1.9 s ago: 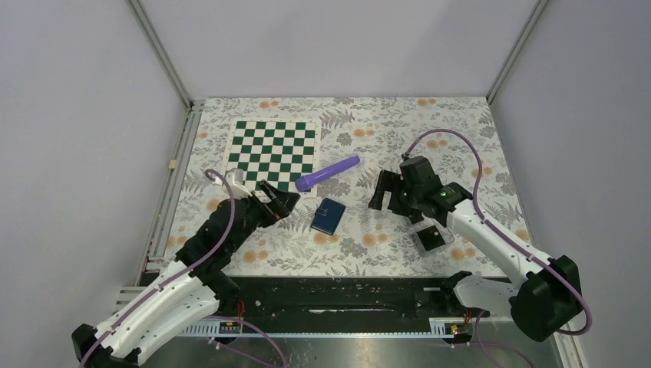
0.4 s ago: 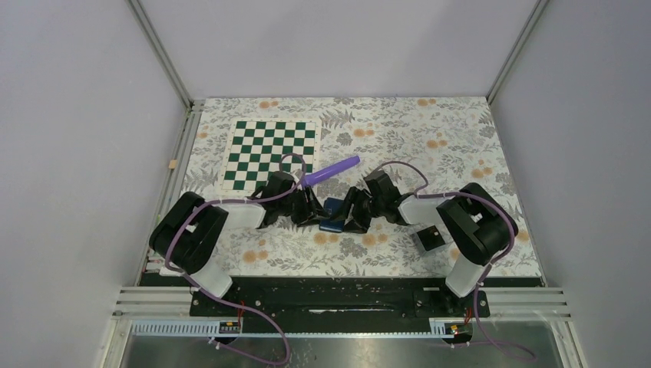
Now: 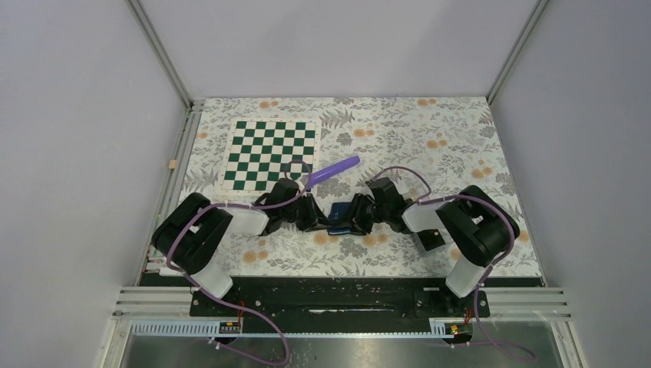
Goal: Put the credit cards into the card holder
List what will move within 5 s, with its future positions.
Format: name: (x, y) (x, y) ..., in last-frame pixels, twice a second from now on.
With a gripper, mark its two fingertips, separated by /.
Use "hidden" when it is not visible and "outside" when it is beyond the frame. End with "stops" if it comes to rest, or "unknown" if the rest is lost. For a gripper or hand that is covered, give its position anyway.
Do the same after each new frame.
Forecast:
blue card holder: (341, 219) (344, 208) (338, 209) (338, 209) (342, 210) (351, 209) (354, 215) (353, 221) (351, 225) (325, 212) (316, 214)
robot's left gripper: (331, 226)/(332, 225) (332, 218)/(333, 218) (327, 219)/(327, 219) (326, 221)/(326, 221) (330, 224)/(331, 223) (321, 219)/(331, 220) (320, 215)/(331, 217) (343, 208)/(346, 211) (350, 217)/(350, 218) (323, 206)/(325, 207) (302, 198)/(303, 201)
robot's right gripper: (333, 225)/(339, 230) (337, 218)/(342, 221) (339, 214)/(348, 217) (342, 215)/(347, 216) (341, 216)/(344, 216) (354, 216)/(354, 216) (360, 221)/(360, 221) (359, 228)/(359, 228) (357, 229)/(360, 227) (363, 214)/(380, 210) (359, 205)/(377, 208)

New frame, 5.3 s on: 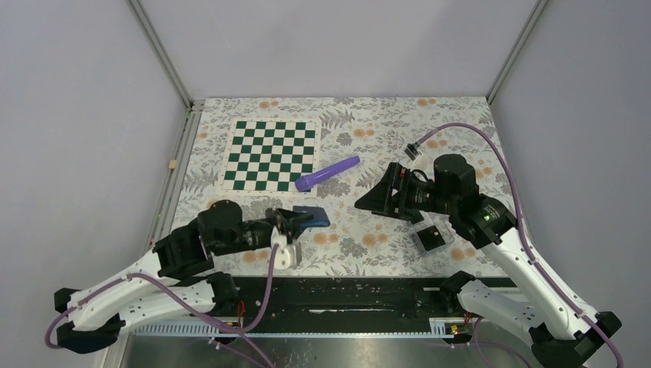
blue card holder: (310, 217) (329, 222) (334, 221) (336, 223) (344, 229) (357, 235) (363, 238) (365, 240) (367, 240) stops
robot's left gripper: (313, 216)/(314, 220) (337, 230)/(336, 232) (339, 223)/(338, 225) (340, 226)/(339, 227) (335, 219)/(343, 245) (317, 236)/(344, 255) (318, 237)/(337, 241) (350, 248)/(372, 253) (344, 239)/(368, 243) (353, 240)/(362, 241) (318, 250)/(328, 249)
robot's right gripper: (356, 203)/(371, 209) (346, 203)/(355, 216) (342, 210)/(345, 221) (338, 214)/(338, 214) (345, 222)/(345, 222) (363, 228)/(363, 228) (366, 232)/(366, 232) (368, 233)/(368, 233) (369, 232)/(369, 232) stops

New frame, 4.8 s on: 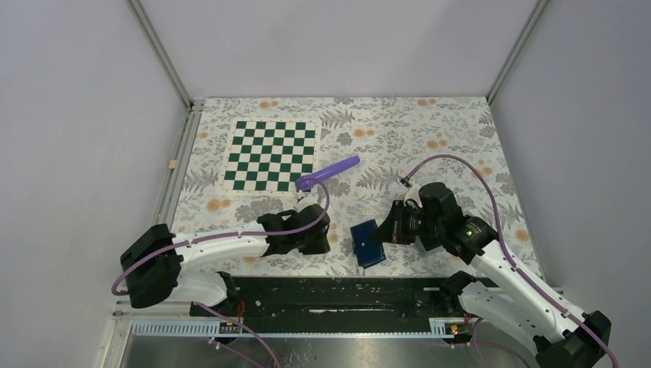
blue card holder: (368, 244) (368, 244) (368, 244) (368, 244) (368, 244) (361, 246) (328, 239) (306, 217) (321, 220) (320, 224) (327, 227)
robot's left gripper: (324, 248)/(329, 247) (329, 239)/(346, 238) (345, 242)/(356, 241) (345, 248)/(351, 248) (347, 251)/(354, 251) (347, 250)/(347, 250) (324, 214)/(325, 214) (302, 201)/(302, 202) (302, 197)/(303, 198) (307, 201)/(308, 202) (315, 207)/(315, 208)
robot's right gripper: (371, 237)/(371, 237) (371, 237)/(371, 237) (371, 238)/(371, 238) (371, 238)/(371, 238) (371, 238)/(371, 238) (368, 237)/(375, 238) (368, 222)/(387, 213) (358, 224)/(371, 206) (343, 218)/(358, 200) (329, 227)/(346, 205) (321, 230)/(336, 212)

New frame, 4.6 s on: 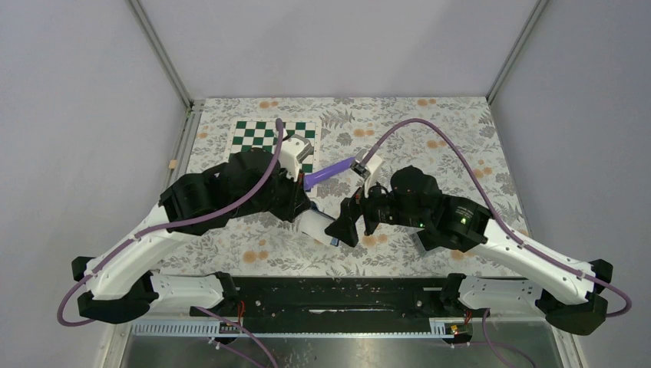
blue card holder: (319, 225) (330, 229) (341, 232) (352, 238) (350, 240) stops
robot's left gripper: (310, 203)/(311, 203) (316, 209)/(316, 209) (300, 200)/(327, 214) (288, 228)/(314, 230) (307, 238)/(327, 238) (302, 242)/(322, 242) (314, 243)/(330, 245) (313, 235)/(330, 238) (302, 239)/(322, 242) (307, 237)/(325, 241) (315, 233)/(332, 237)
robot's right gripper: (325, 229)/(343, 207) (324, 225)/(334, 213) (332, 216)/(332, 216) (359, 224)/(359, 224) (355, 232)/(355, 232) (355, 230)/(355, 230) stops

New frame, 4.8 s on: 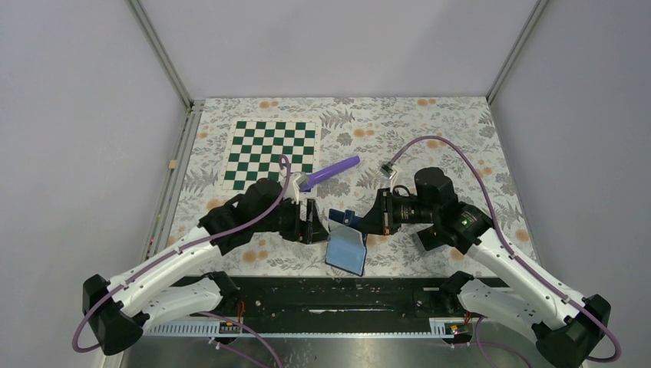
blue card holder: (347, 242) (344, 240) (342, 238) (340, 236) stops
robot's left gripper: (312, 233)/(330, 237) (318, 229)/(332, 236) (317, 224)/(329, 231) (299, 226)/(320, 229) (297, 234)/(319, 237) (306, 225)/(324, 229) (305, 221)/(322, 225) (291, 228)/(313, 230) (296, 223)/(317, 225) (301, 220)/(319, 223) (307, 222)/(323, 224)
robot's right gripper: (354, 228)/(354, 228) (350, 226)/(350, 226) (346, 223)/(346, 223) stops

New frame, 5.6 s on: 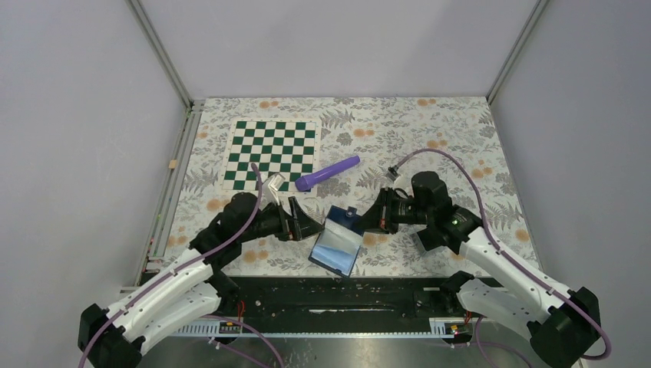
blue card holder: (339, 241) (345, 249) (348, 247) (351, 248) (352, 248) (354, 248) (355, 250) (355, 255) (350, 252) (344, 246) (342, 246)
robot's left gripper: (310, 227)/(325, 228) (310, 232)/(326, 232) (298, 243)/(317, 245) (312, 248)/(332, 261) (329, 244)/(355, 266) (326, 249)/(351, 272) (319, 239)/(344, 257) (322, 233)/(348, 250) (312, 224)/(336, 235) (324, 232)/(341, 241) (326, 233)/(333, 241)
robot's right gripper: (353, 226)/(353, 226) (355, 234)/(355, 234) (357, 232)/(357, 232) (359, 234)/(359, 234) (359, 234)/(359, 234) (359, 234)/(359, 234) (360, 236)/(360, 236) (360, 240)/(360, 240) (355, 238)/(355, 238) (351, 231)/(351, 231) (351, 232)/(351, 232)

